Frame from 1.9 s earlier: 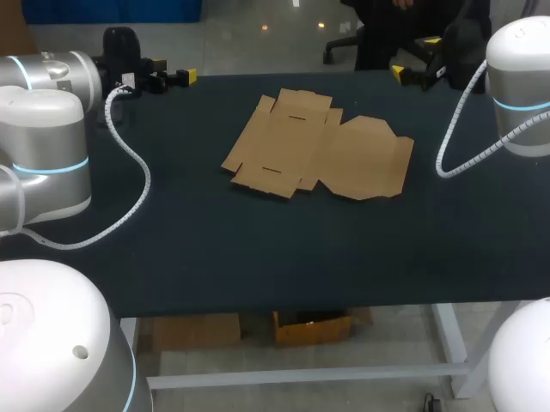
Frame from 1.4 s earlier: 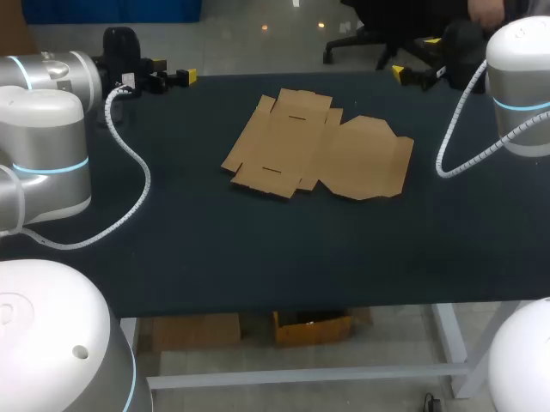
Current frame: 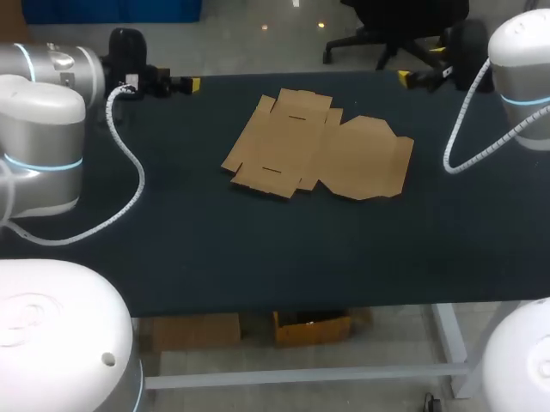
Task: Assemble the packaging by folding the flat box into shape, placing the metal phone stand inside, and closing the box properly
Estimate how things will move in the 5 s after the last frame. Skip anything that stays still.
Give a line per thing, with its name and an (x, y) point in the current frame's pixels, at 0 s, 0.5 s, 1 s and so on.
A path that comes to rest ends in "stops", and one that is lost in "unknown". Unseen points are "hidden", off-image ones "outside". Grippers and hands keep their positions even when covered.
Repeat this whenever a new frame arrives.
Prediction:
robot's left gripper: (178, 77) (181, 83) (173, 92) (169, 93) (170, 91) (167, 91) (168, 103) (168, 98) (174, 92) (187, 68) (200, 68)
robot's right gripper: (422, 64) (434, 72) (442, 81) (444, 81) (445, 80) (453, 89) (448, 99) (437, 114) (438, 114) (446, 125) (450, 126)

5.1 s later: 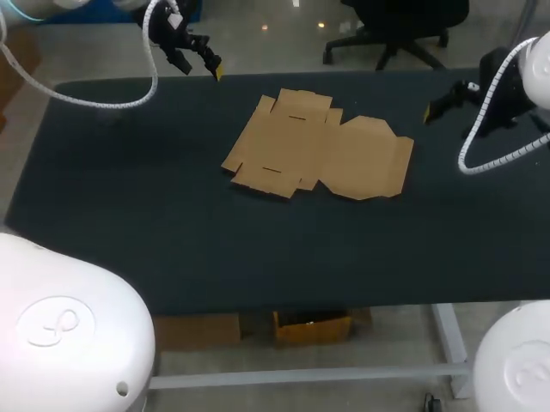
robot's left gripper: (201, 68) (202, 75) (204, 88) (206, 94) (214, 115) (217, 117) (218, 119) (227, 132) (225, 139) (222, 148) (231, 144)
robot's right gripper: (450, 126) (450, 126) (450, 126) (450, 126) (447, 121) (437, 122) (436, 124) (437, 129) (432, 135) (436, 130) (437, 128)

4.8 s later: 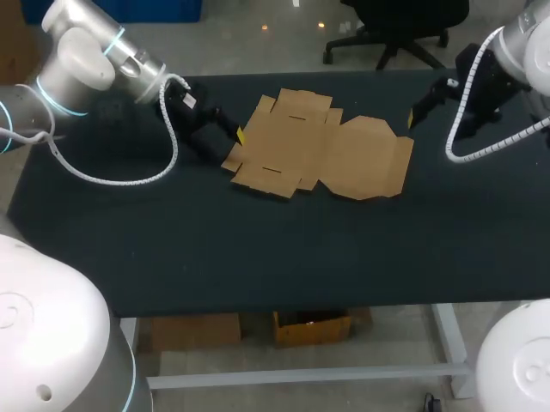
flat brown cardboard box: (315, 148) (315, 148) (315, 148) (316, 148) (318, 147) (317, 146) (308, 151) stops
robot's left gripper: (227, 146) (234, 143) (233, 145) (240, 148) (238, 149) (234, 147) (226, 154) (219, 161) (220, 149) (223, 151) (228, 153)

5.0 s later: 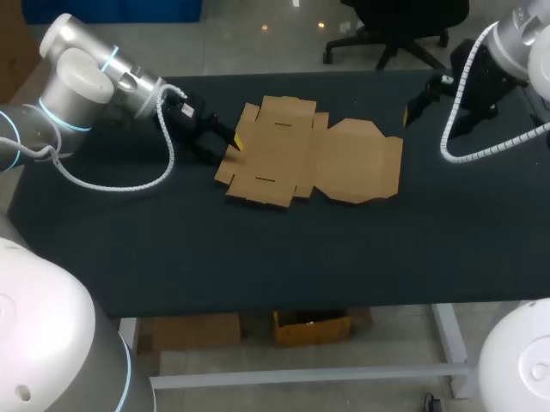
flat brown cardboard box: (306, 154) (306, 154) (300, 159) (297, 166) (303, 178) (305, 182) (298, 178) stops
robot's left gripper: (228, 153) (231, 154) (221, 156) (219, 171) (226, 187) (228, 194) (226, 196) (232, 193) (232, 199) (219, 187) (212, 173)
robot's right gripper: (432, 127) (432, 132) (437, 135) (440, 137) (442, 138) (441, 138) (438, 137) (441, 137) stops

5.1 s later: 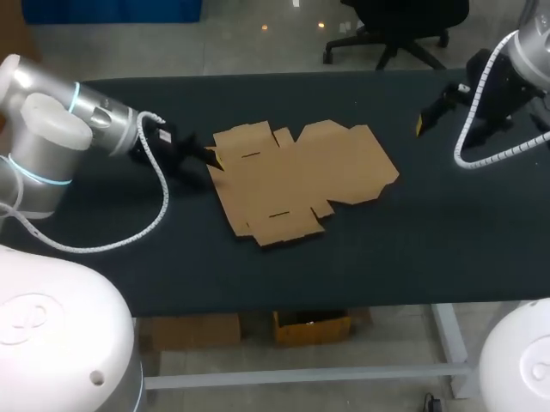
flat brown cardboard box: (298, 178) (299, 177) (300, 177) (301, 177) (301, 182) (301, 187) (302, 192) stops
robot's left gripper: (212, 172) (211, 166) (211, 168) (216, 171) (218, 185) (218, 196) (206, 190) (191, 159) (196, 144) (196, 139) (203, 136)
robot's right gripper: (445, 138) (445, 135) (444, 134) (445, 132) (444, 132) (442, 133) (442, 132) (440, 134) (441, 139) (441, 140) (436, 146)

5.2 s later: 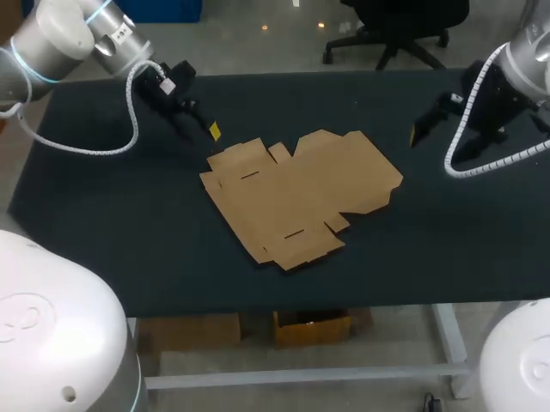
flat brown cardboard box: (302, 192) (302, 192) (302, 192) (302, 192) (301, 190) (300, 184) (298, 178) (296, 171) (294, 167) stops
robot's left gripper: (204, 133) (206, 133) (208, 137) (211, 147) (215, 152) (218, 154) (213, 150) (209, 149) (204, 159) (202, 145) (207, 136)
robot's right gripper: (439, 149) (438, 150) (440, 154) (437, 153) (437, 154) (433, 156) (425, 163) stops

